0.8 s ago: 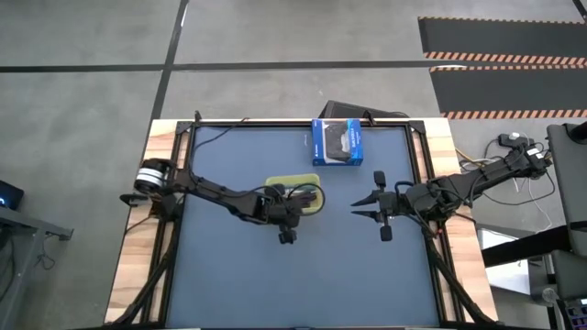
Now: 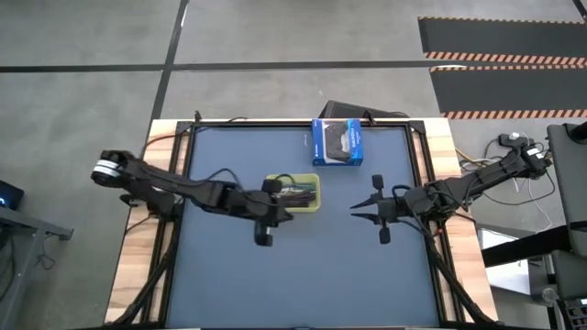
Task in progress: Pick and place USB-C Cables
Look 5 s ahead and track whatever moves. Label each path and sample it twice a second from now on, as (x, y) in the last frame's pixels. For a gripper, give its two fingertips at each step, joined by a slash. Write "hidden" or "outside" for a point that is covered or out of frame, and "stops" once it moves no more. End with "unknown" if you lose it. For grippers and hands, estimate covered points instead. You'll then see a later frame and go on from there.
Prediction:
robot's left gripper: (294, 217)/(294, 217) (264, 204)/(264, 204) (245, 196)/(245, 196) (237, 193)/(237, 193) (230, 193)/(230, 193) stops
robot's right gripper: (351, 213)/(350, 209) (348, 202)/(348, 201) (361, 191)/(361, 190) (376, 187)/(376, 185) (380, 190)/(380, 188) (376, 193)/(376, 191) stops

